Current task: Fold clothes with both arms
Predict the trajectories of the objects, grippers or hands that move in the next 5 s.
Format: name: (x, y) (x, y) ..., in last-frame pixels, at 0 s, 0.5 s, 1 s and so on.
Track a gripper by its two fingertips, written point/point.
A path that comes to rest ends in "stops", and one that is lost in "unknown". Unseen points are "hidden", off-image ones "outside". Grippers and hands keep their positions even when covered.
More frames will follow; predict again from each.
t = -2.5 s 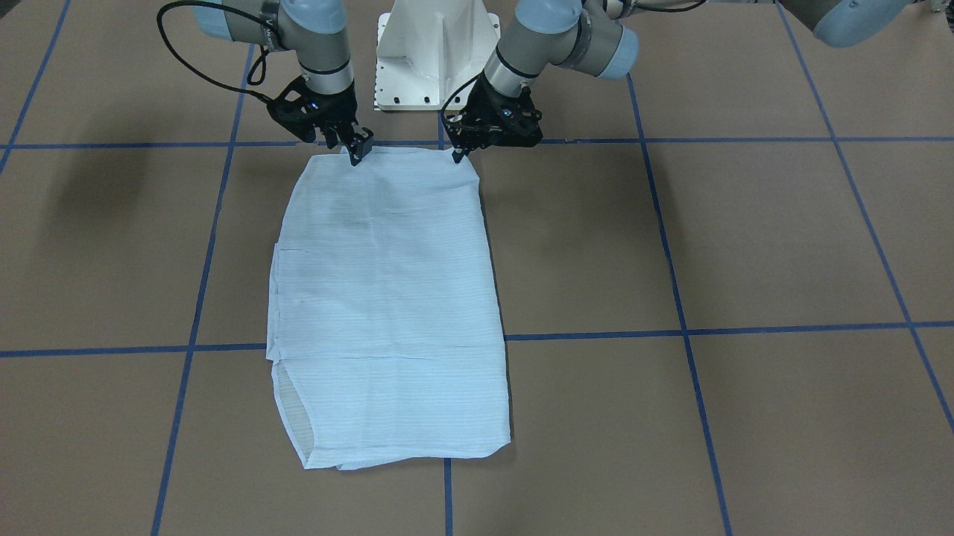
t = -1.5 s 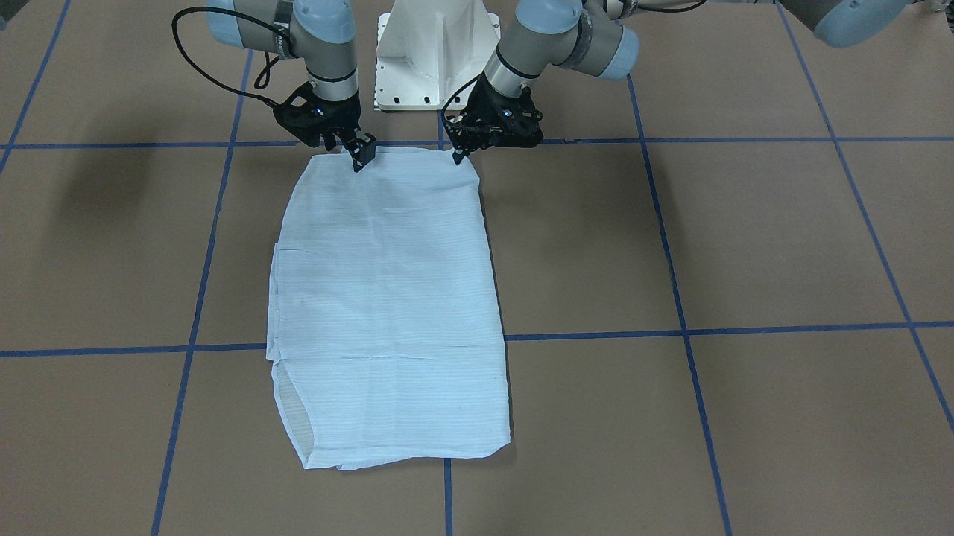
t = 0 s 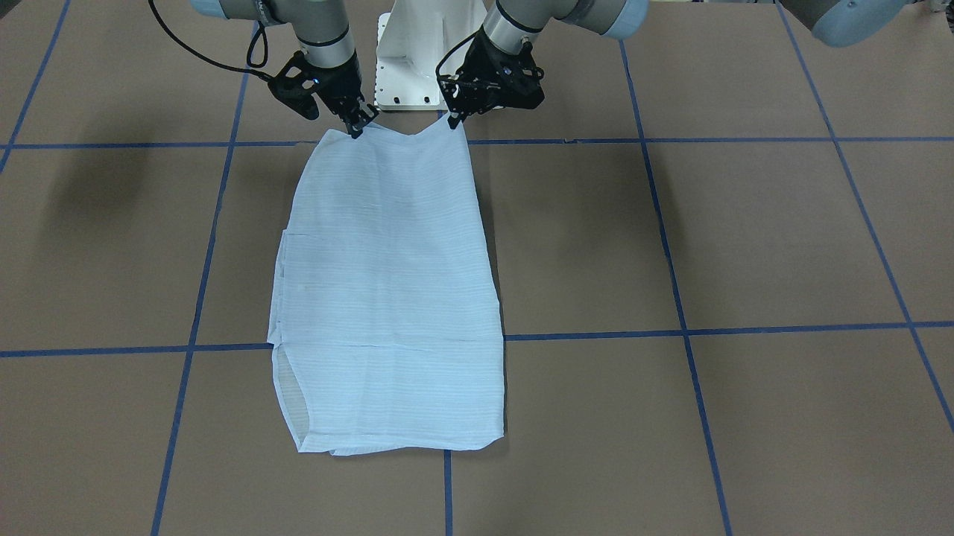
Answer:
light blue striped shirt: (388, 290) (394, 259) (401, 228) (408, 196) (408, 212) (408, 228) (408, 236) (407, 240) stops
robot's left gripper: (451, 127)/(451, 127) (439, 80)/(439, 80) (450, 26)/(450, 26) (458, 73)/(457, 73) (475, 141)/(474, 141) (468, 191)/(468, 191) (474, 240)/(473, 240) (477, 261)/(477, 261) (479, 263)/(475, 264) (505, 265)/(471, 267) (560, 275)/(522, 282)
robot's right gripper: (356, 136)/(356, 136) (379, 83)/(379, 83) (388, 36)/(388, 36) (383, 76)/(383, 76) (380, 141)/(380, 140) (366, 202)/(366, 201) (367, 229)/(366, 229) (367, 248)/(366, 248) (365, 256)/(361, 253) (386, 266)/(350, 242) (426, 229)/(383, 211)

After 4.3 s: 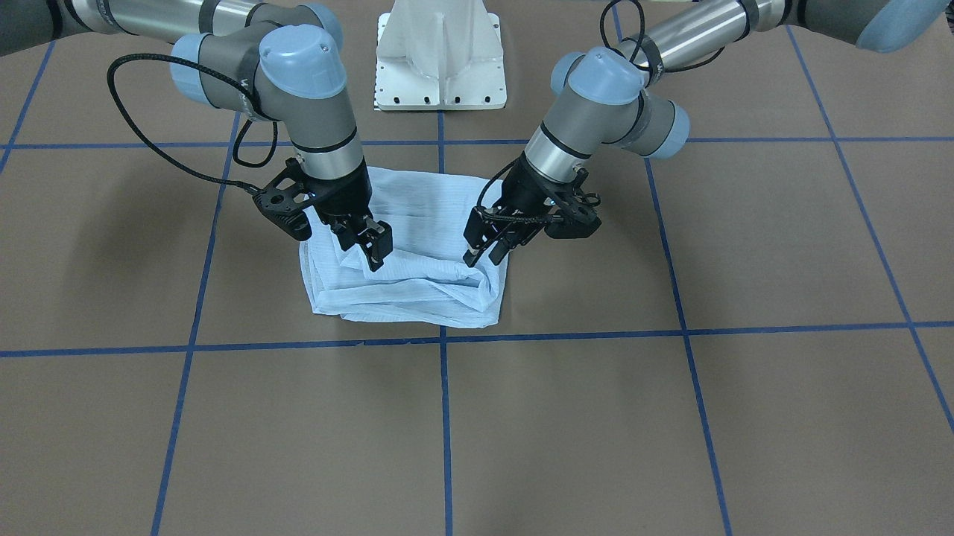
robot's left gripper: (490, 263)/(469, 265) (530, 270)/(490, 274) (600, 275)/(563, 282) (623, 274)/(587, 281) (626, 274)/(590, 281) (643, 276)/(606, 281) (786, 278)/(741, 277) outside/(921, 290) outside outside outside
robot's right gripper: (374, 267)/(351, 251) (411, 245)/(370, 223) (438, 233)/(391, 219) (446, 269)/(397, 258) (433, 338)/(380, 328) (410, 367)/(351, 361) (262, 389)/(190, 390) (42, 371)/outside outside outside outside

